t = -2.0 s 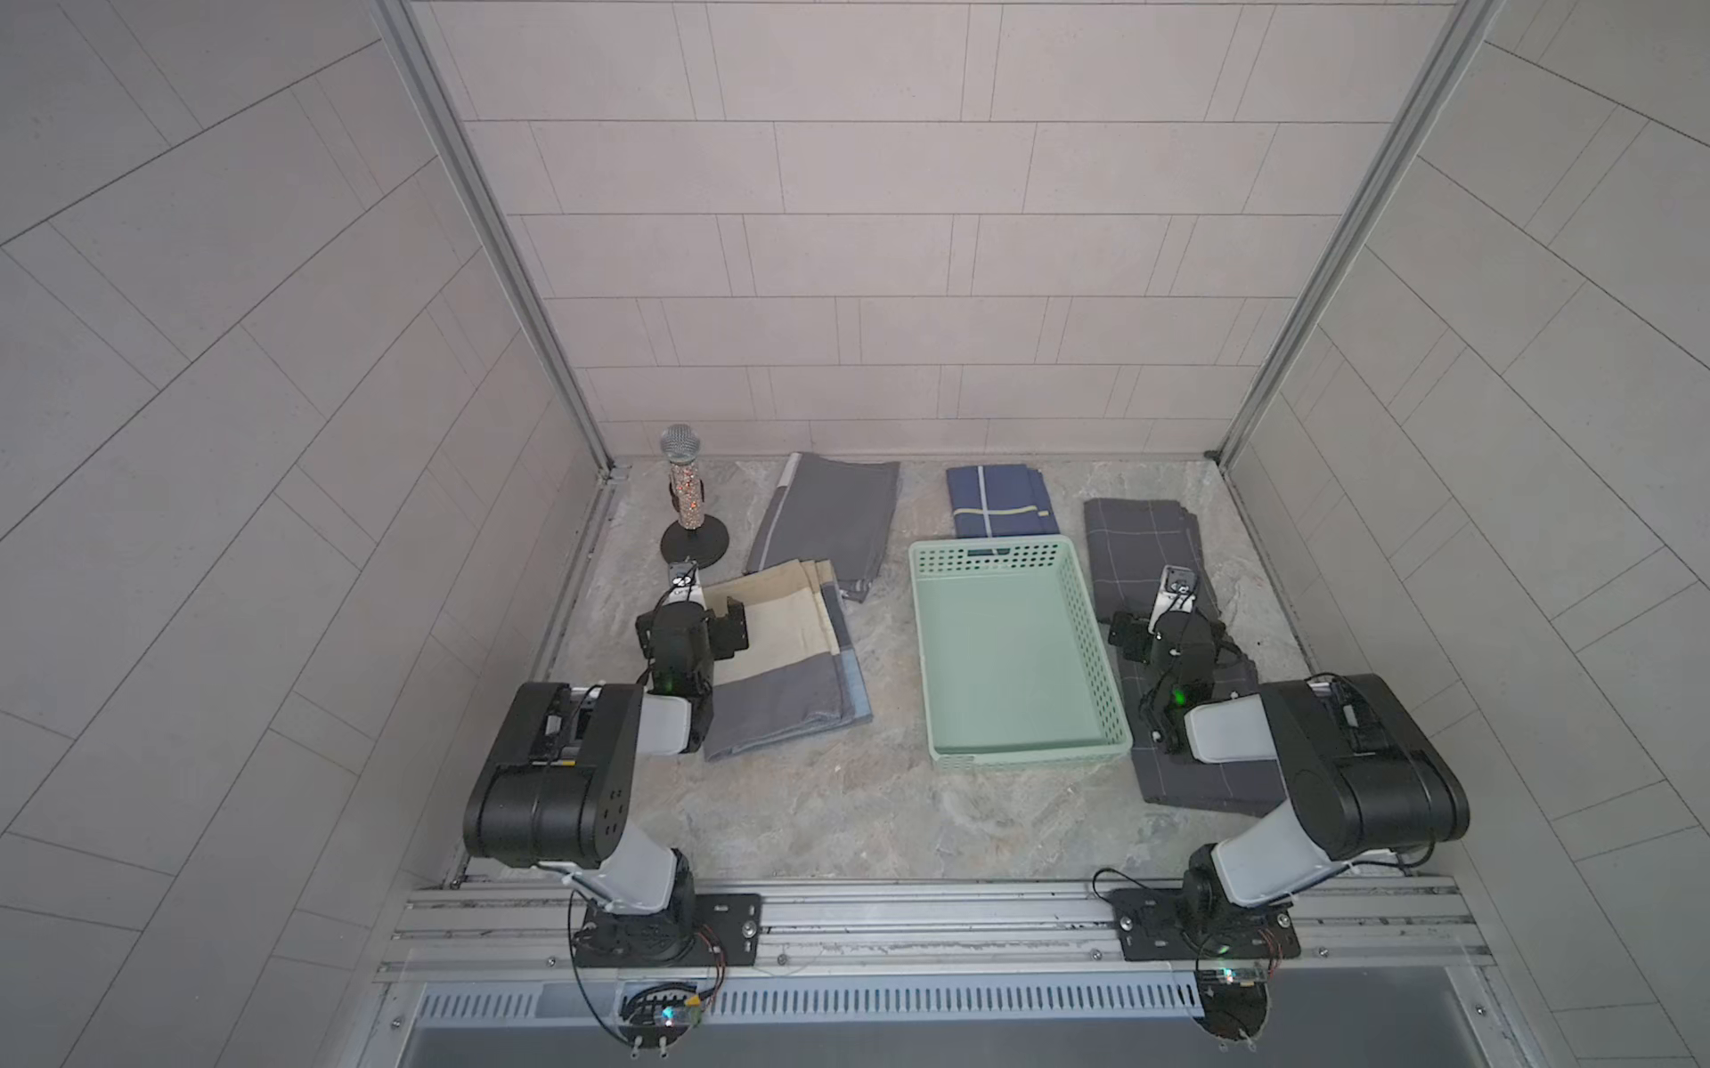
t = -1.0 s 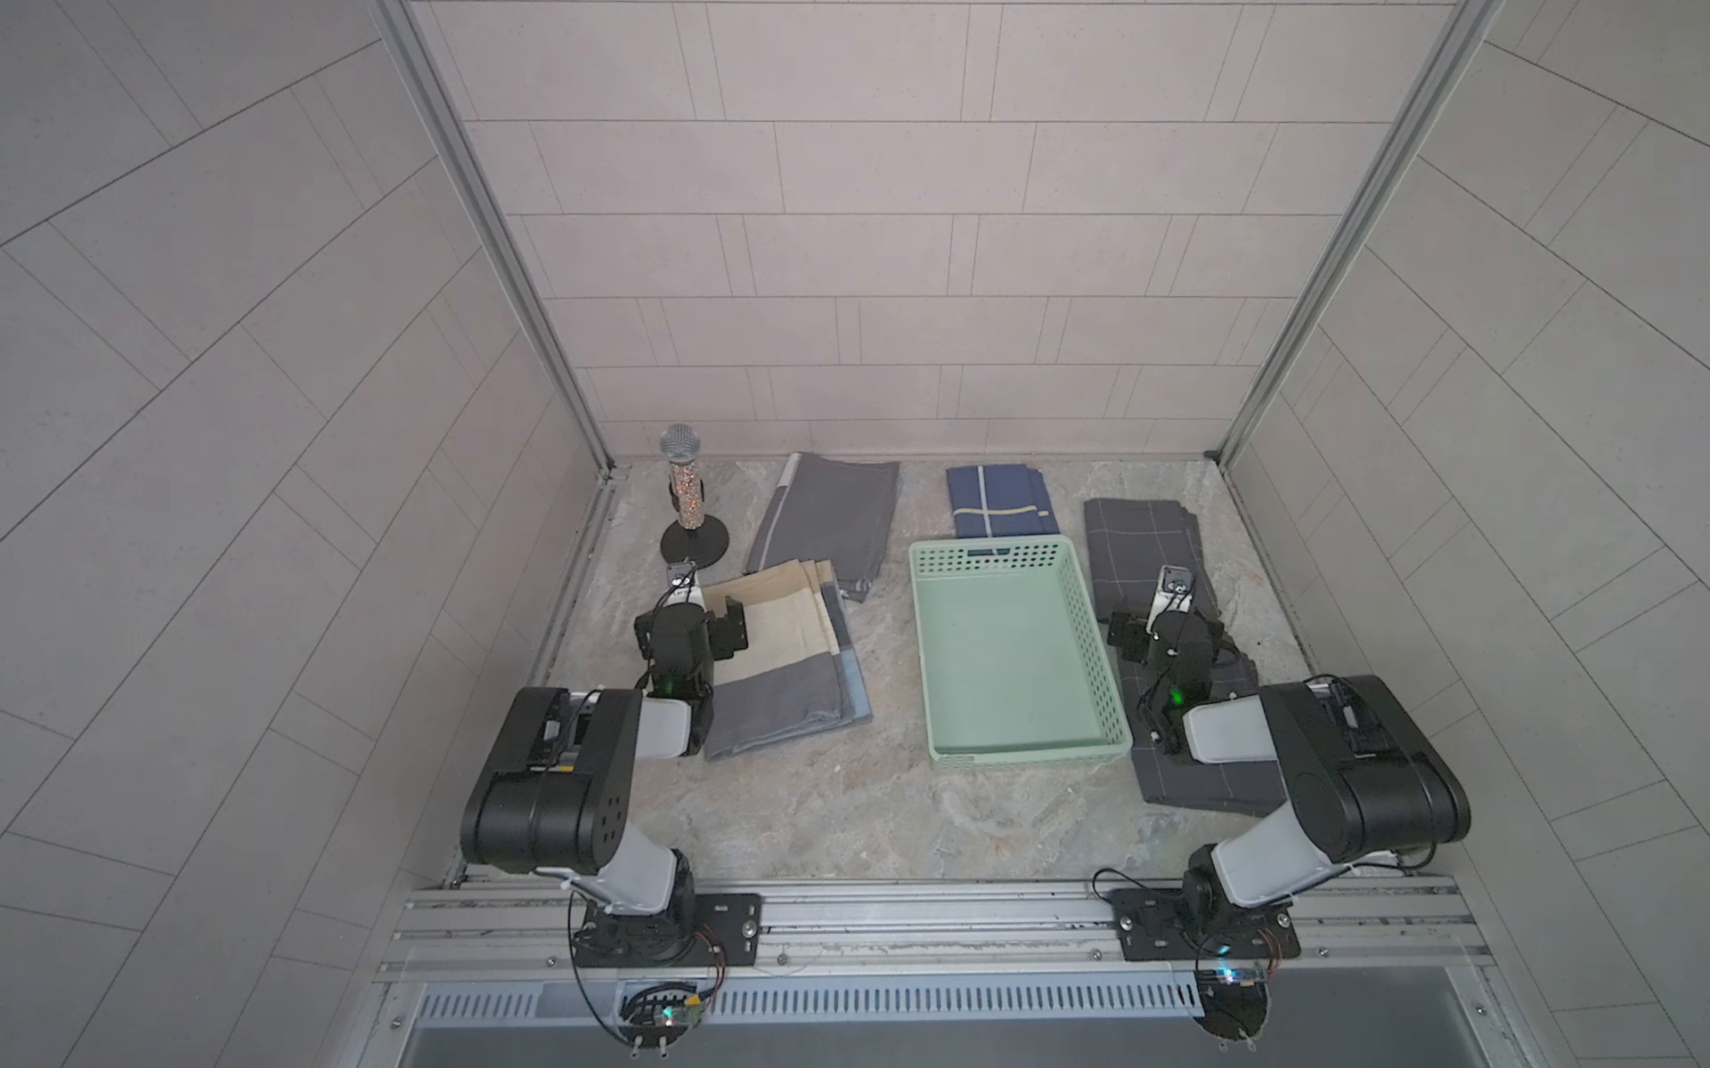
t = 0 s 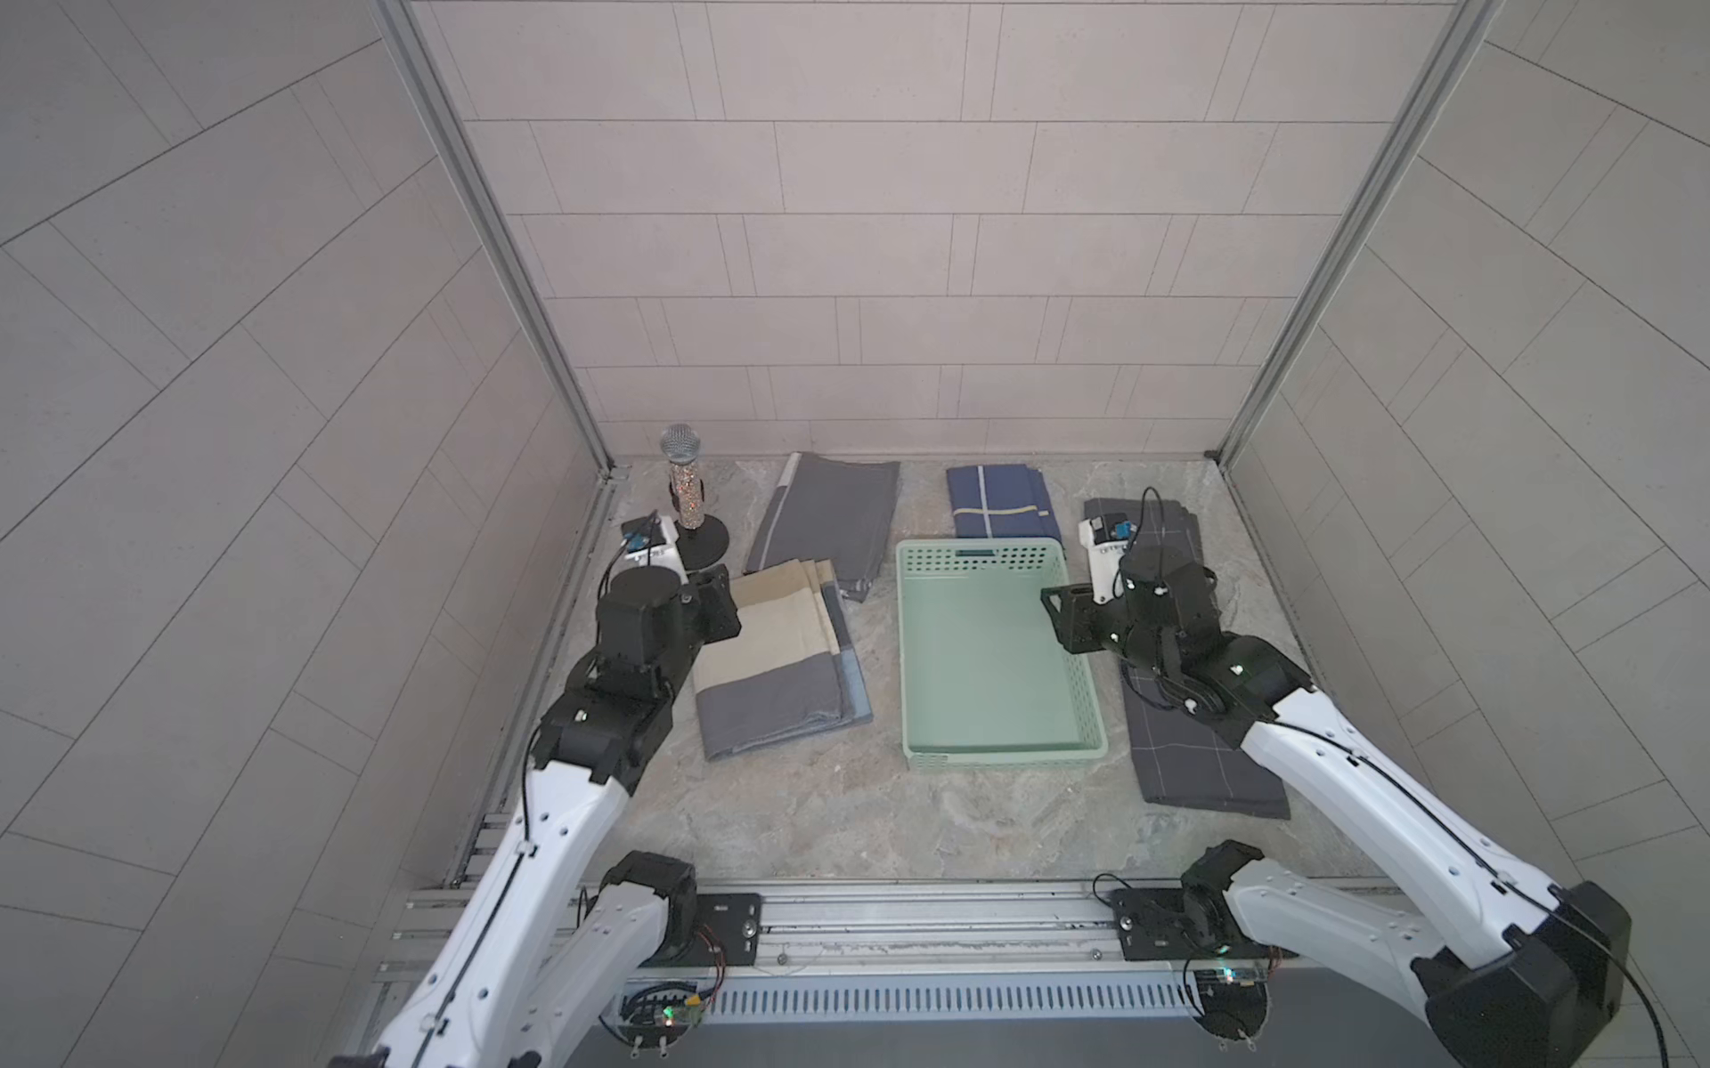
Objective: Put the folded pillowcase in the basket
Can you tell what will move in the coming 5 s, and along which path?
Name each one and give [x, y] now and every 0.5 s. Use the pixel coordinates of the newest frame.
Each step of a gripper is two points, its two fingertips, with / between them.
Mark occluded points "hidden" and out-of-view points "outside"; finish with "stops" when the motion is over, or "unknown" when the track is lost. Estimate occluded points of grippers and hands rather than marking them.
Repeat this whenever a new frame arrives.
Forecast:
beige and grey striped pillowcase: [775, 659] [775, 659] [775, 659] [775, 659] [798, 681] [821, 703] [824, 708] [822, 707] [821, 705] [902, 657] [1004, 634]
green plastic basket: [997, 649] [997, 649] [997, 649] [1002, 651] [1010, 656] [1019, 661] stops
left gripper: [729, 603]/[692, 614] [716, 641]/[692, 662] [700, 673]/[676, 697] [697, 654]/[676, 678] [720, 651]/[698, 673] [744, 647]/[720, 668] [752, 644]/[739, 657] [752, 640]/[743, 649] [751, 635]/[743, 643] [813, 610]/[807, 618] [922, 591]/[917, 599]
right gripper: [1058, 635]/[1050, 601] [887, 697]/[871, 670] [818, 694]/[804, 667] [820, 708]/[810, 686] [851, 727]/[840, 708] [881, 746]/[870, 730] [885, 755]/[876, 741] [886, 757]/[878, 743] [889, 758]/[881, 744] [987, 701]/[983, 687] [1080, 673]/[1077, 660]

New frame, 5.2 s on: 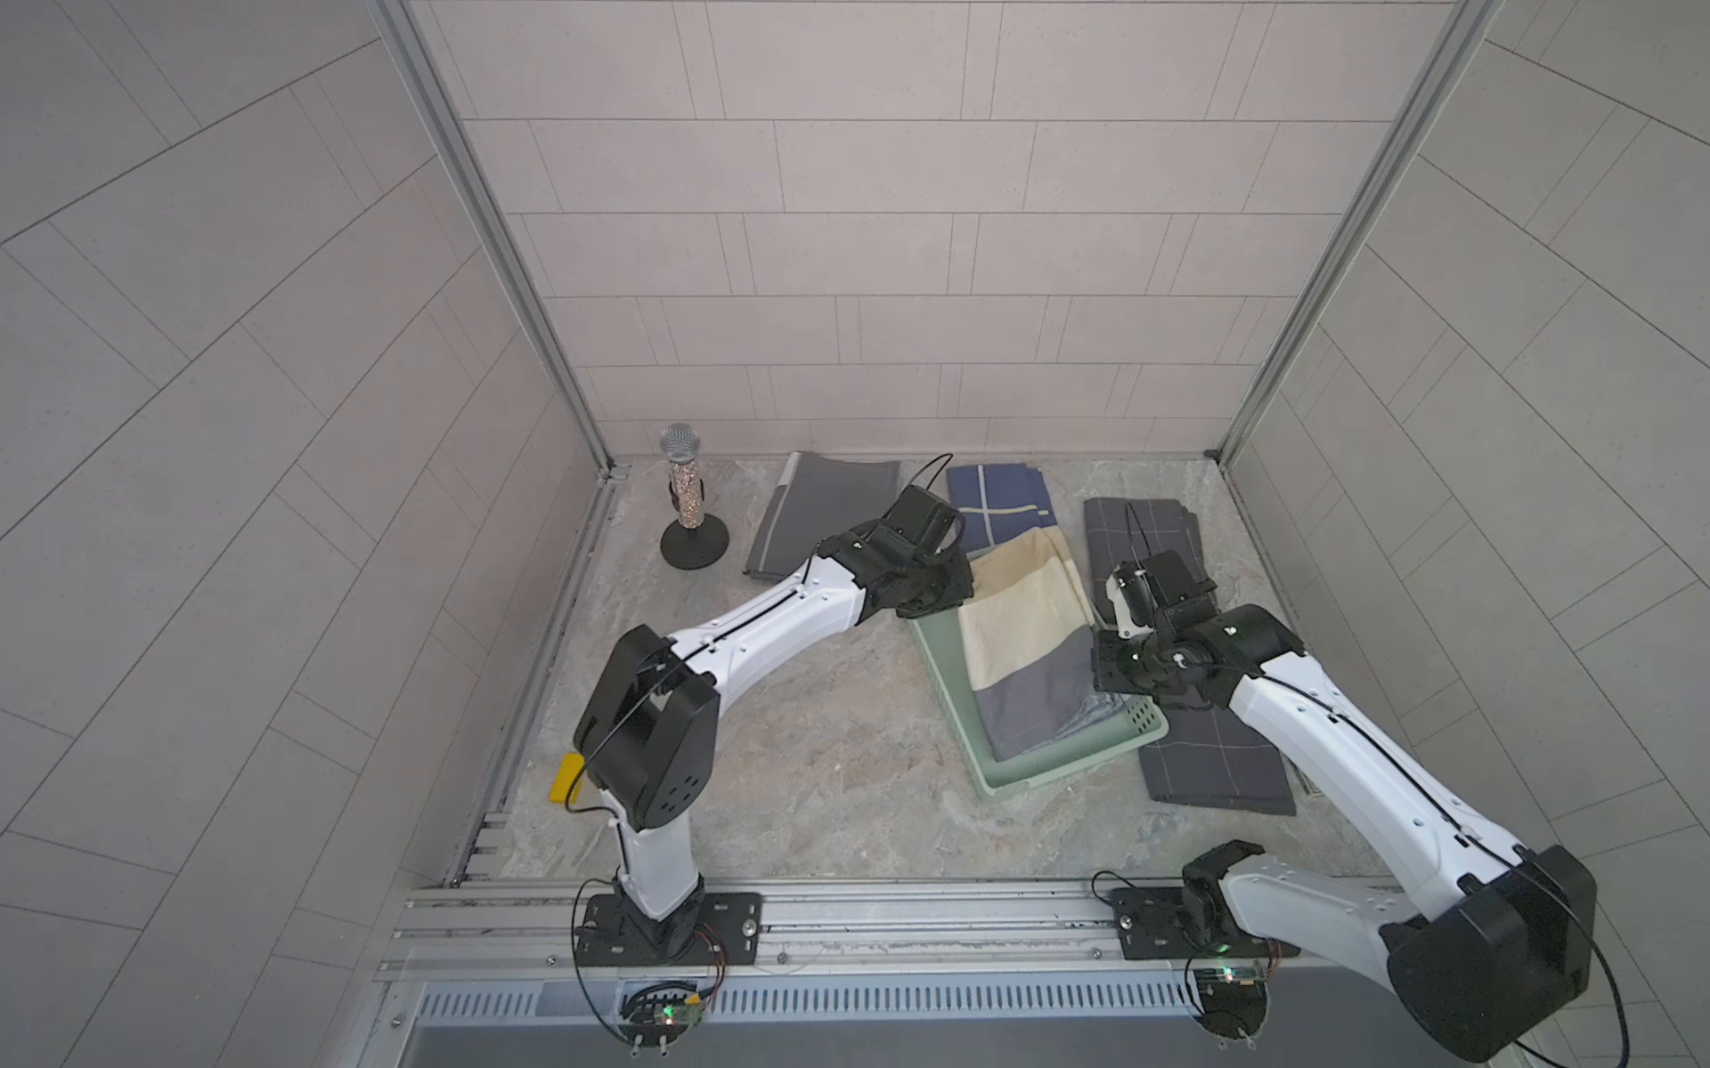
beige and grey striped pillowcase: [1037, 641] [1029, 659] [1024, 677] [1019, 678] [1015, 678] [1015, 678] [981, 697] [981, 697] [946, 696] [892, 724] [834, 720]
green plastic basket: [1029, 662] [1029, 662] [1029, 662] [1021, 662] [1018, 662] [1018, 662] [989, 681] [989, 681] [954, 684] [899, 717] [839, 713]
left gripper: [967, 587]/[962, 595] [959, 601]/[954, 609] [952, 618]/[944, 626] [947, 619]/[934, 637] [935, 619]/[924, 649] [954, 676]/[943, 702] [874, 678]/[863, 705] [810, 694]/[796, 721] stops
right gripper: [1098, 681]/[1095, 667] [1087, 684]/[1085, 670] [1082, 694]/[1080, 680] [1086, 693]/[1082, 672] [1093, 692]/[1087, 665] [1095, 694]/[1090, 667] [1098, 694]/[1093, 667] [1074, 689]/[1069, 665] [1035, 720]/[1026, 698] [983, 755]/[974, 733] [918, 754]/[910, 733]

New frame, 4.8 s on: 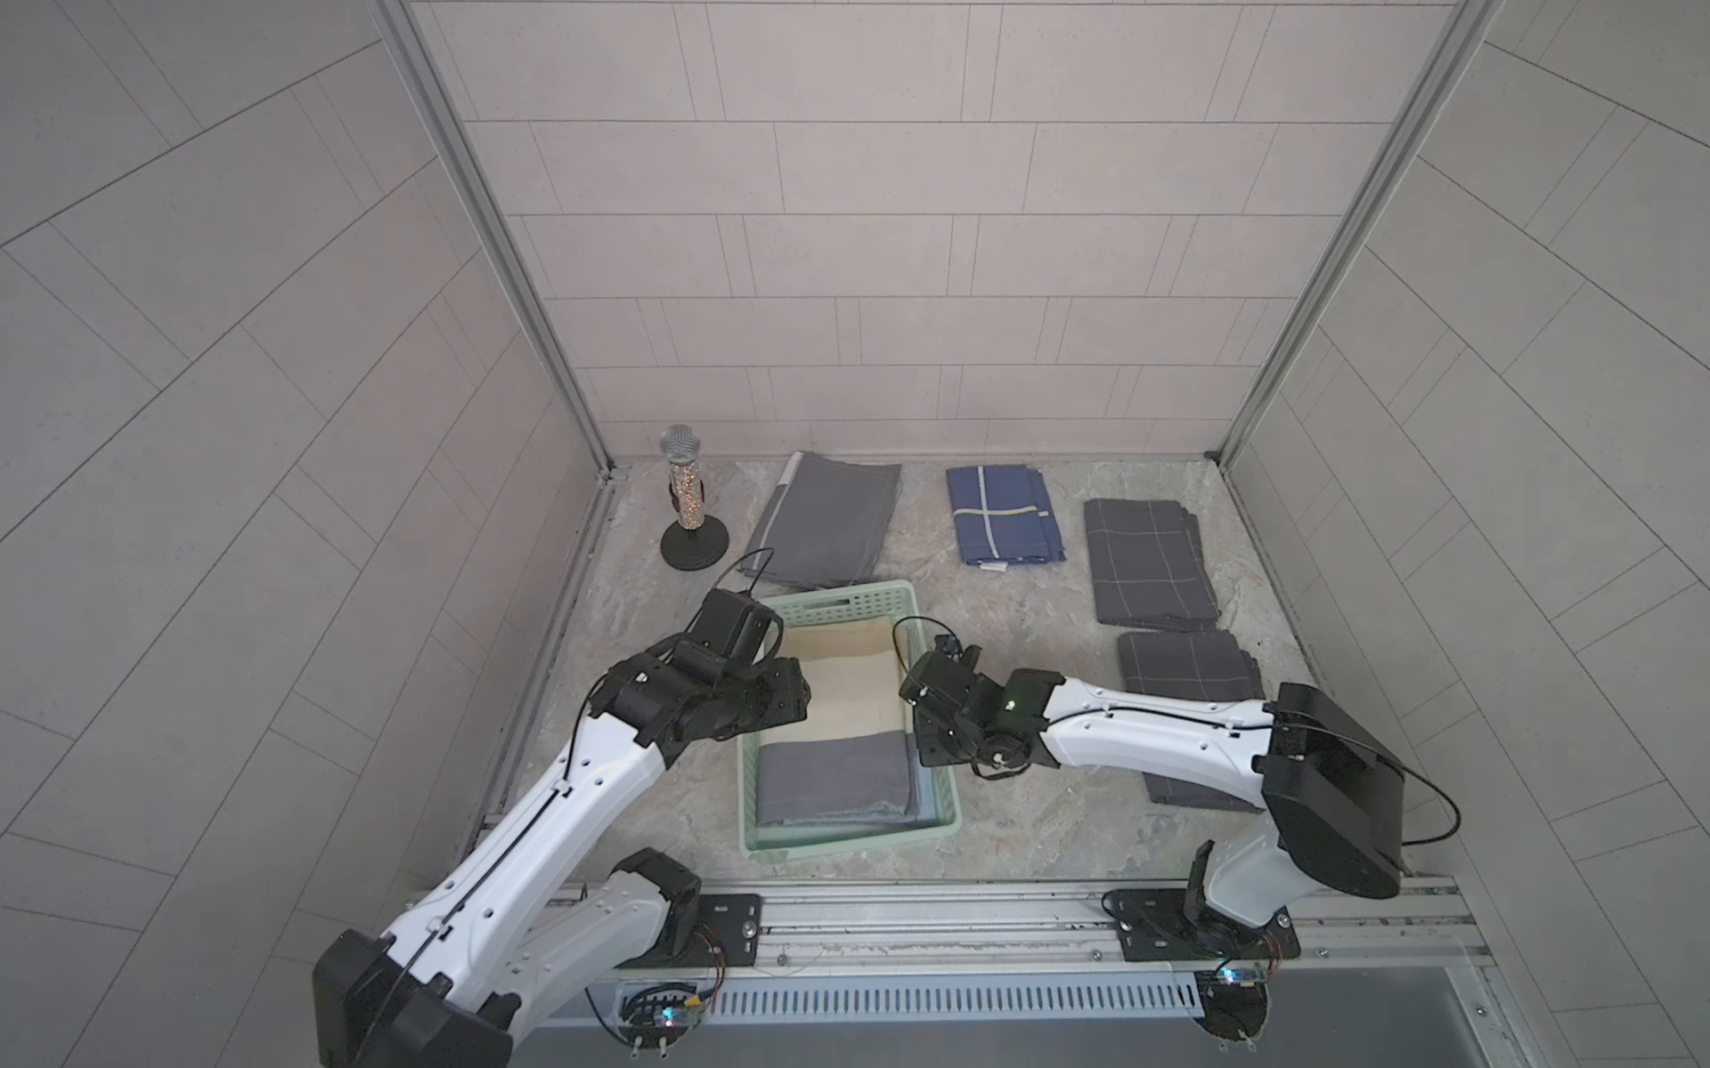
dark grey checked pillowcase: [1205, 724] [1205, 724] [1205, 724] [1199, 724] [1166, 724] [1100, 717] [1085, 716] [1085, 716] [1085, 716] [1076, 709] [1072, 705]
left gripper: [807, 692]/[794, 718] [828, 681]/[814, 708] [876, 659]/[859, 685] [912, 656]/[891, 681] [929, 655]/[910, 681] [950, 643]/[931, 670] [1016, 634]/[995, 661] [1041, 640]/[1017, 665] [1037, 647]/[1013, 667] [1026, 649]/[1013, 659] [1021, 649]/[1013, 657]
right gripper: [927, 761]/[919, 740] [949, 735]/[941, 713] [1115, 689]/[1107, 664] [1123, 702]/[1115, 684] [1098, 713]/[1090, 697] [1031, 701]/[1023, 685] [1116, 705]/[1108, 681] [1142, 719]/[1135, 693] [1139, 738]/[1133, 714] [1130, 755]/[1124, 737] [1125, 756]/[1122, 744]

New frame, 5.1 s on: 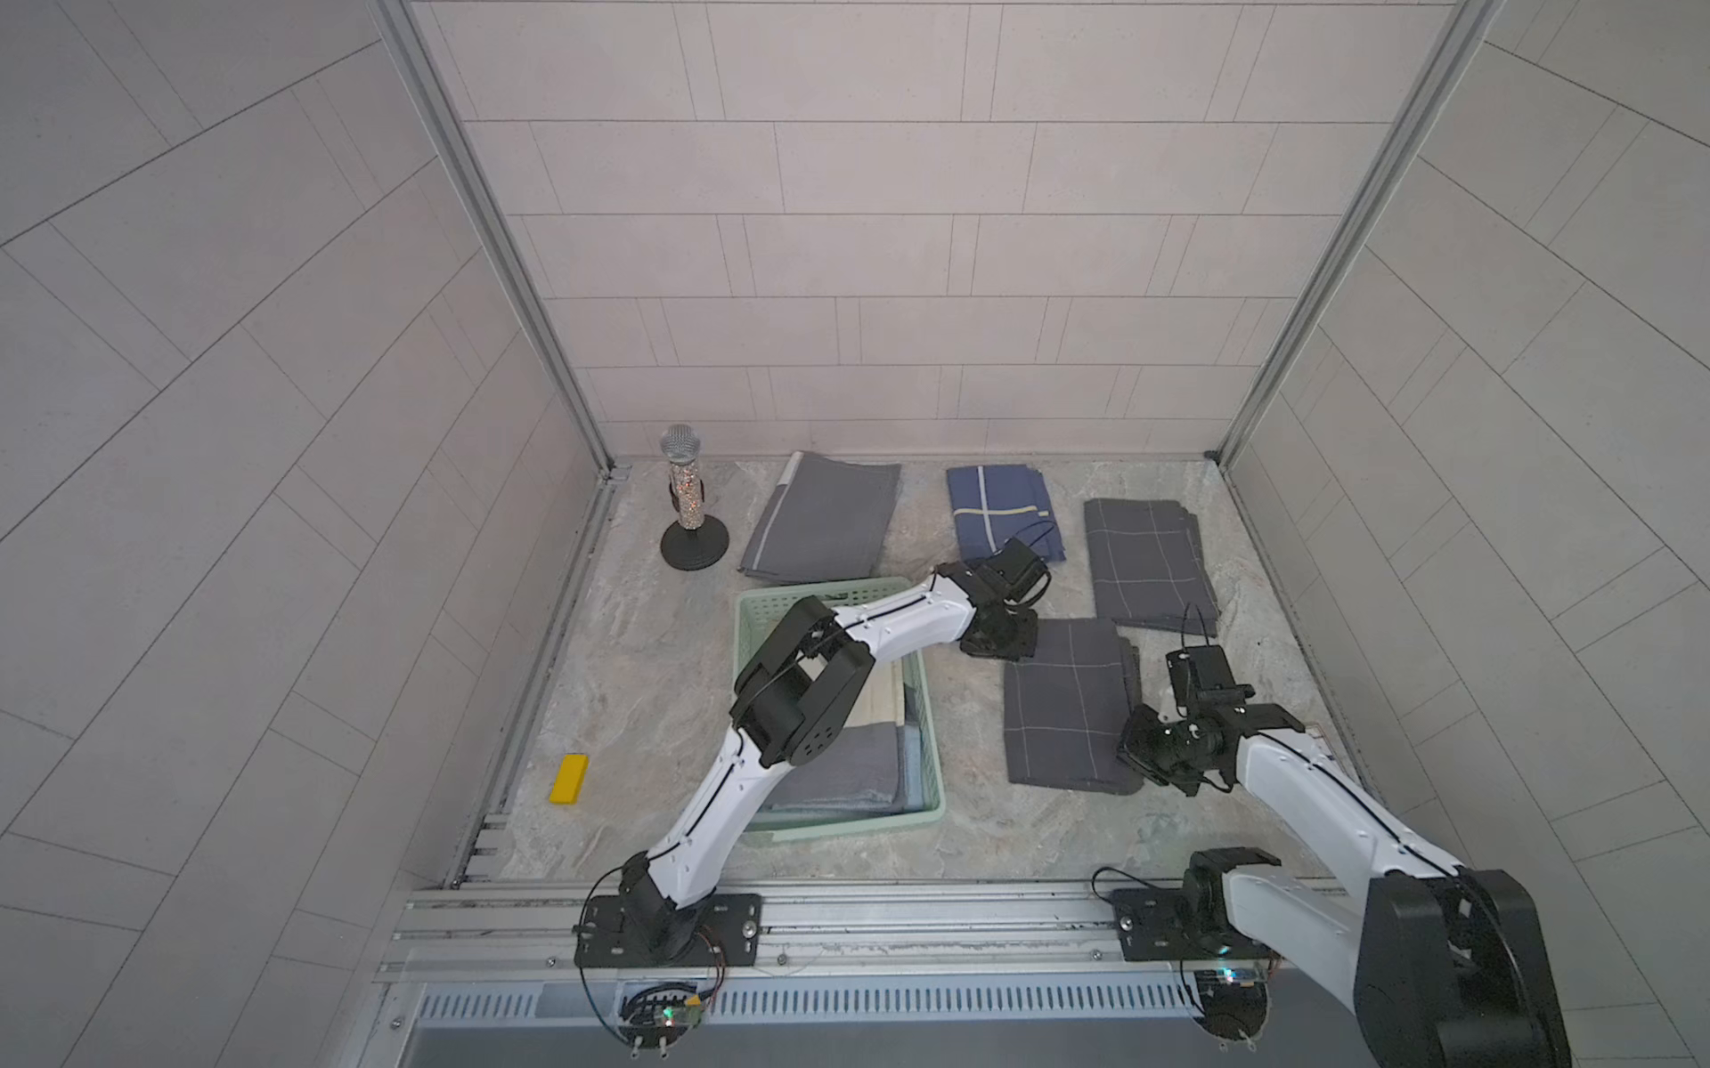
dark grey checked pillowcase: [1071, 705] [992, 679] [900, 649] [848, 688] [834, 708] stops
dark grey checked pillowcase: [1149, 563] [1149, 563] [1149, 563] [1149, 563] [1149, 563] [1149, 563] [1149, 563] [1149, 563] [1148, 571] [1135, 609] [1090, 694]
left gripper: [1021, 649]/[1013, 657] [952, 622]/[944, 631] [874, 590]/[866, 601] [821, 633]/[813, 642] [807, 652]/[797, 664] [804, 639]/[791, 659] [821, 633]/[804, 658] [875, 640]/[855, 666] [902, 644]/[881, 671] [904, 647]/[883, 673] [933, 642]/[915, 669]
right gripper: [1125, 756]/[1122, 745] [1044, 735]/[1042, 724] [951, 710]/[949, 700] [889, 736]/[886, 726] [872, 756]/[870, 742] [886, 762]/[881, 739] [945, 723]/[939, 695] [1036, 634]/[1032, 611] [1086, 602]/[1082, 583] [1081, 655]/[1076, 639] [1049, 735]/[1043, 717]

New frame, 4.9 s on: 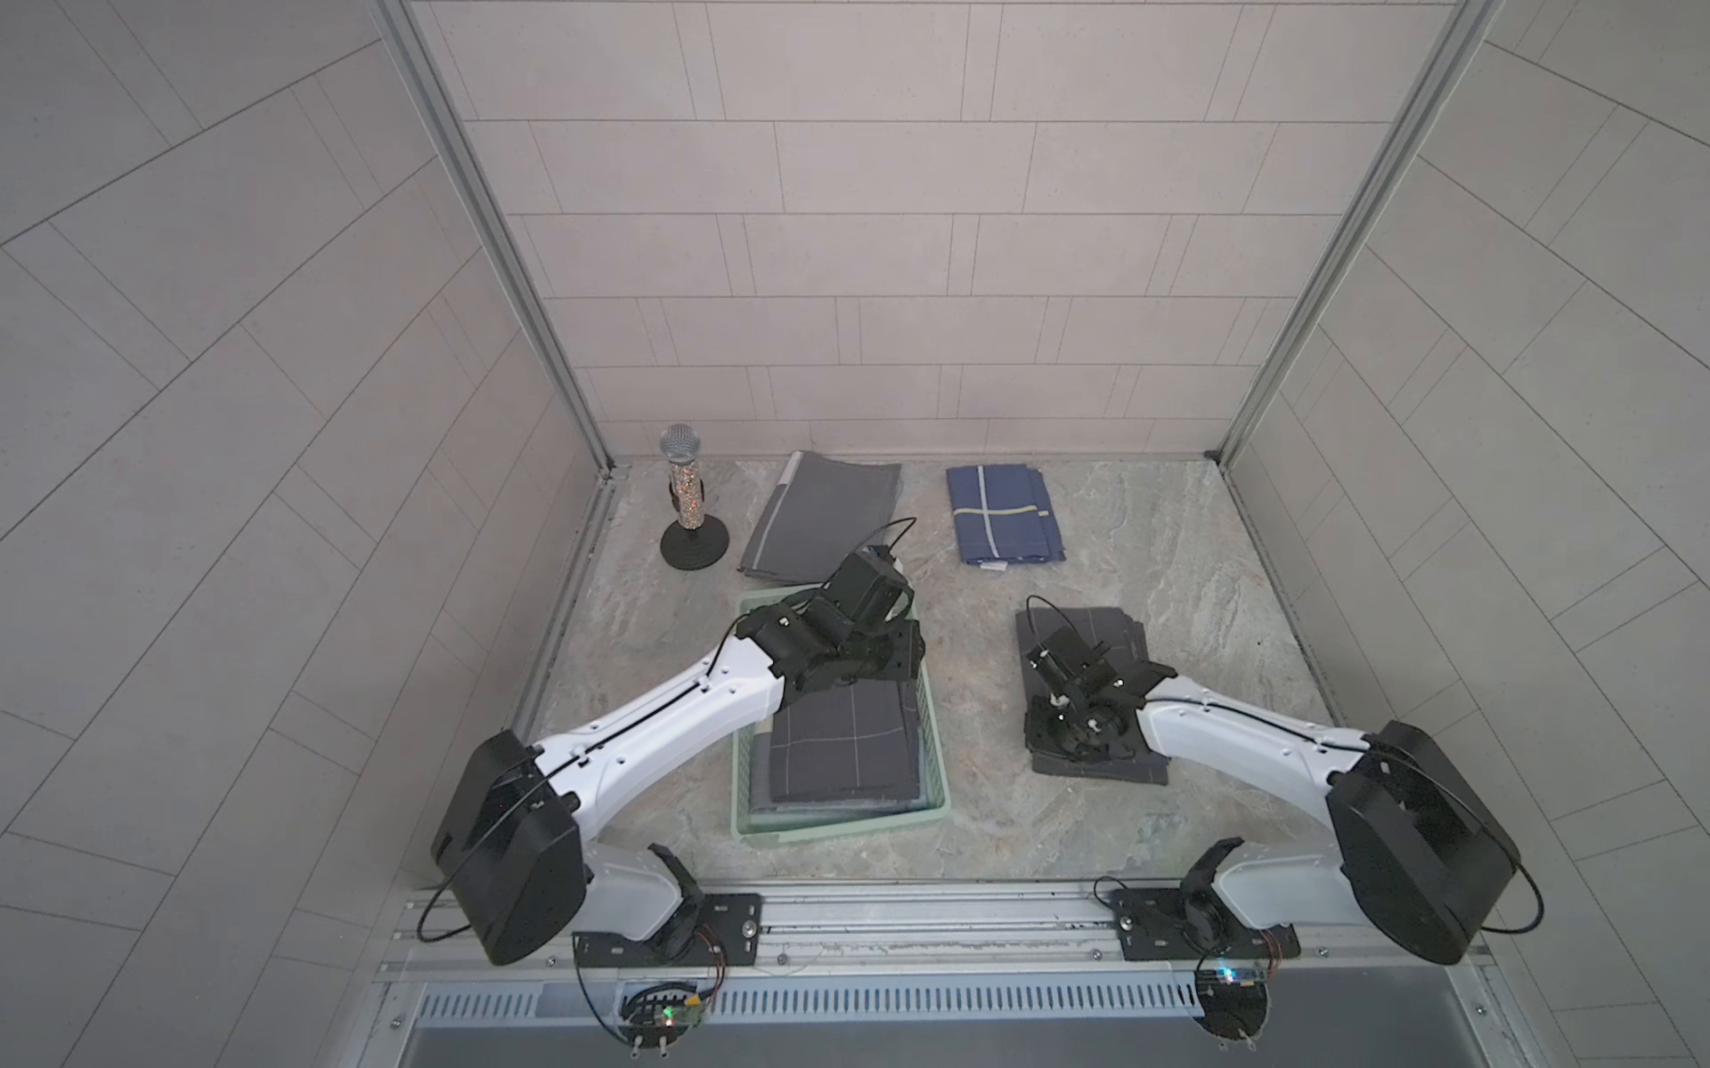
dark grey checked pillowcase: [1090, 694] [1090, 694] [1090, 694] [1090, 694] [1087, 692] [1079, 684] [1049, 657] [882, 659] [842, 705] stops
left gripper: [919, 649]/[900, 676] [991, 614]/[972, 643] [1053, 619]/[1029, 646] [1050, 622]/[1023, 638] [1037, 630]/[1023, 638] [1033, 624]/[1022, 633] [1026, 595]/[1016, 606] [834, 593]/[826, 603] [804, 633]/[796, 643] [804, 635]/[791, 651] [796, 593]/[778, 619]
right gripper: [1034, 745]/[1029, 729] [1111, 694]/[1101, 667] [1146, 713]/[1138, 686] [1146, 732]/[1141, 708] [1138, 753]/[1133, 737] [1127, 738]/[1124, 727] [1086, 696]/[1083, 685] [940, 718]/[938, 708] [887, 753]/[884, 742] [890, 772]/[884, 750] [911, 769]/[900, 737]

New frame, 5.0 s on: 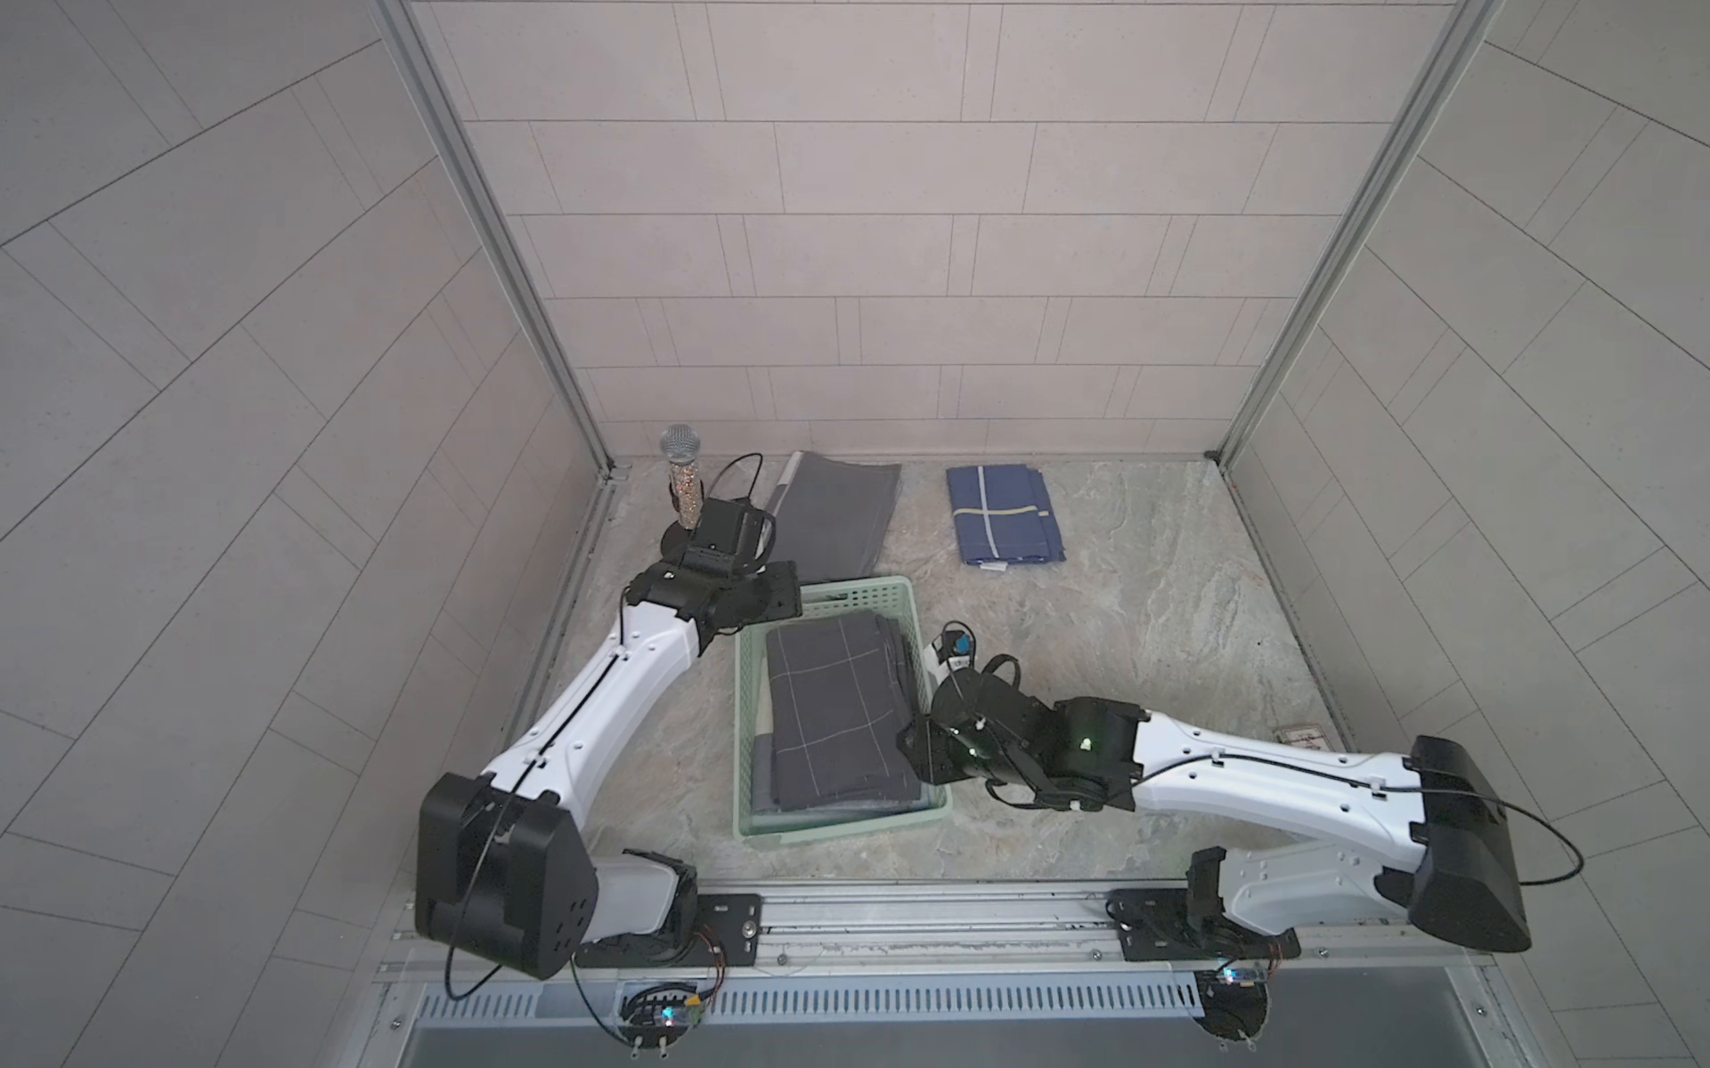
blue pillowcase with crossed stripes: [1005, 515] [1005, 515] [1005, 515] [1005, 515] [1008, 519] [1026, 543] [1058, 677] [1061, 700] stops
left gripper: [796, 593]/[778, 619] [804, 639]/[784, 662] [826, 651]/[801, 676] [862, 625]/[831, 657] [860, 638]/[833, 670] [865, 639]/[838, 671] [969, 650]/[943, 682] [1072, 630]/[1046, 661] [1046, 597]/[1022, 623] [1042, 619]/[1015, 638] [1034, 630]/[1021, 641]
right gripper: [911, 769]/[900, 737] [905, 761]/[895, 732] [940, 698]/[931, 671] [1039, 591]/[1033, 565] [1039, 545]/[1033, 524] [1050, 579]/[1045, 563] [1086, 719]/[1080, 702] [1101, 733]/[1096, 704] [1105, 726]/[1099, 697] [1111, 740]/[1106, 710] [1095, 748]/[1090, 732]

